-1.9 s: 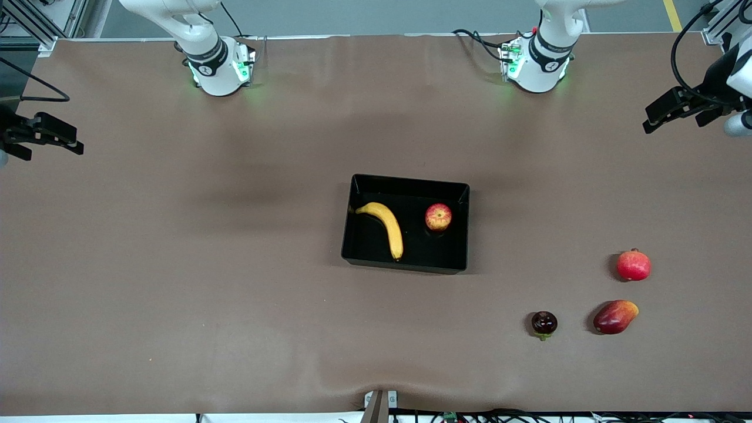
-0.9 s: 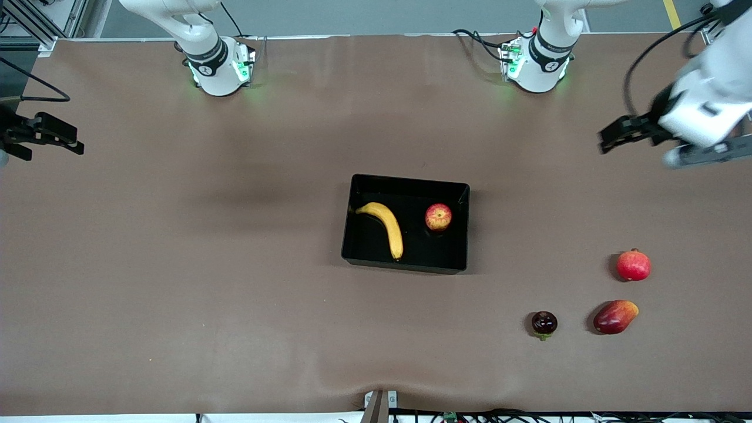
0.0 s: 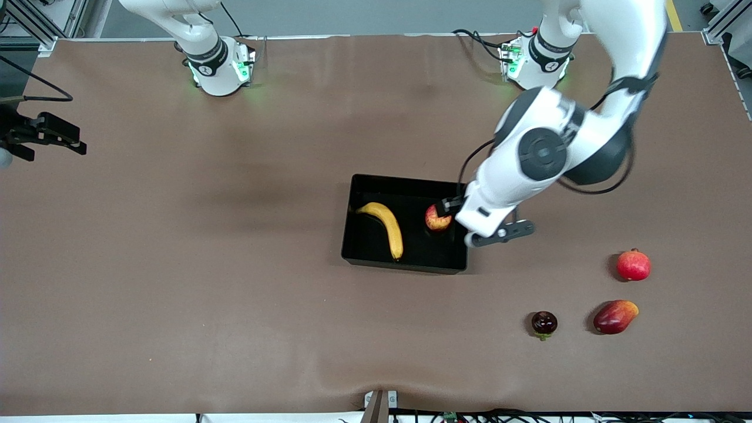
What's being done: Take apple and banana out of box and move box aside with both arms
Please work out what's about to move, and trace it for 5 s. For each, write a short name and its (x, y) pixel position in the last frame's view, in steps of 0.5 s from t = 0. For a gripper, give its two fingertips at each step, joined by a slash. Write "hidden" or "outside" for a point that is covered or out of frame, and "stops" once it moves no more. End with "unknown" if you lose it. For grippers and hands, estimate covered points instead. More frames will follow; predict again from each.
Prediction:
red-yellow apple: (438, 216) hidden hidden hidden hidden (526, 243) (551, 250) (591, 260) (587, 271) (585, 278) (585, 280)
robot's left gripper: (441, 215)/(477, 206) (419, 223)/(451, 212) (424, 224)/(452, 210) (422, 221)/(448, 207) (421, 225)/(444, 213) (470, 236)/(499, 223) (550, 246)/(578, 234) (577, 261)/(604, 252) (572, 273)/(599, 267) (572, 274)/(599, 270) (572, 277)/(600, 275)
robot's right gripper: (36, 156)/(84, 150) (37, 156)/(85, 150) (37, 156)/(85, 150) (58, 161)/(106, 152) (76, 170)/(123, 159) (109, 185)/(155, 171) (147, 190)/(191, 176) (165, 188)/(208, 174) (194, 195)/(236, 181) (199, 198)/(240, 184) (211, 207)/(251, 193)

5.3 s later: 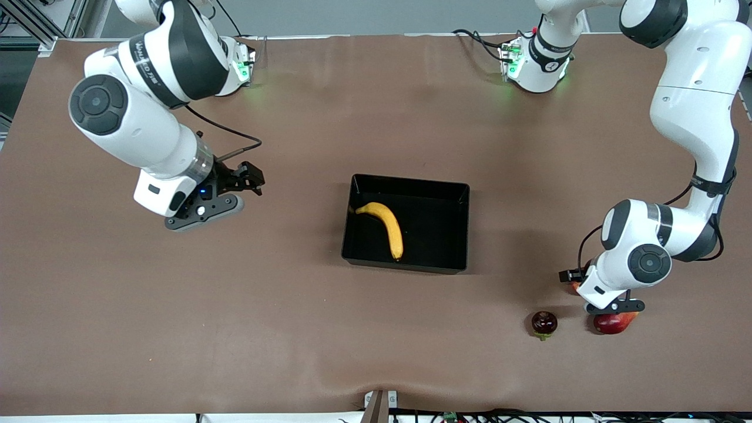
robot's left gripper: (568, 278)/(600, 275) (553, 272)/(590, 270) (480, 243)/(517, 238) (394, 227)/(428, 226) (369, 231)/(401, 233) (368, 233)/(397, 235) (375, 239)/(393, 240) (367, 243)/(397, 244) (361, 226)/(392, 228) (361, 214)/(391, 218) (367, 215)/(389, 217)
robot's right gripper: (219, 206)/(258, 192) (229, 210)/(268, 196) (235, 217)/(273, 204) (236, 222)/(274, 210) (236, 227)/(274, 214) (238, 230)/(275, 218) (240, 229)/(278, 217) stops

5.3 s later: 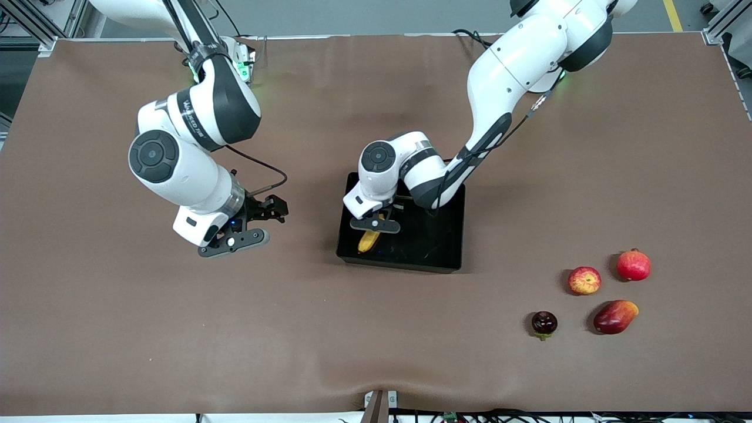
yellow banana: (375, 221) (377, 223) (393, 227) (477, 231) (521, 234) (537, 236) (554, 239) stops
black rectangular box: (402, 222) (402, 222) (402, 222) (402, 222) (402, 222) (402, 222) (402, 222) (403, 220) (404, 218) (403, 224) (380, 235)
robot's left gripper: (372, 216)/(384, 218) (376, 219)/(389, 220) (390, 219)/(405, 219) (476, 225)/(492, 226) (548, 229)/(563, 229) (560, 230)/(574, 229) (555, 234)/(568, 233) (551, 241)/(564, 241) (558, 247)/(591, 246) (601, 232)/(643, 225) (639, 209)/(688, 199)
robot's right gripper: (244, 230)/(281, 219) (245, 230)/(282, 220) (250, 232)/(287, 221) (271, 227)/(307, 217) (310, 224)/(344, 219) (322, 221)/(353, 217) (331, 217)/(357, 214) (347, 211)/(362, 210) (350, 213)/(355, 213) (345, 219)/(347, 219) (328, 223)/(329, 223)

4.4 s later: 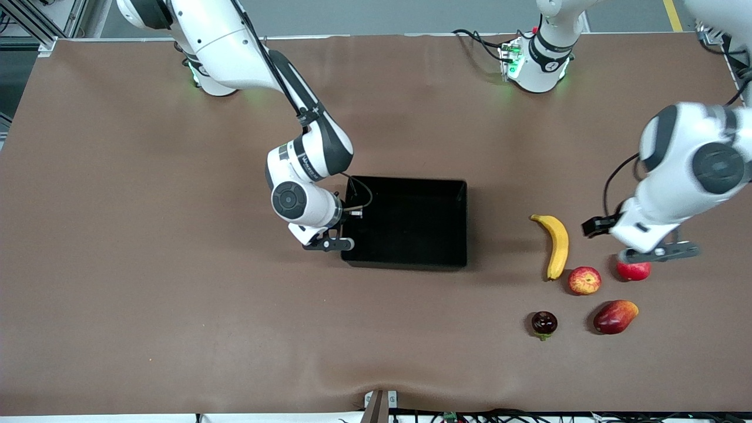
black rectangular box: (405, 222) (389, 233) (343, 240) (277, 236) (210, 232) (181, 232) (176, 235) stops
robot's left gripper: (590, 235)/(631, 230) (633, 215)/(680, 205) (648, 175)/(704, 166) (643, 146)/(698, 138) (634, 128)/(687, 122) (624, 123)/(677, 118) (625, 124)/(678, 118) (627, 125)/(679, 119) (628, 125)/(681, 119) (637, 127)/(689, 119) (653, 128)/(704, 119)
robot's right gripper: (348, 217)/(349, 217) (334, 223)/(335, 223) (285, 231)/(287, 231) (202, 238)/(203, 238) (144, 235)/(146, 235) (115, 227)/(116, 226) (118, 229)/(120, 229) (120, 233)/(121, 233) (107, 238)/(124, 237) (23, 240)/(63, 235) (20, 178)/(65, 177)

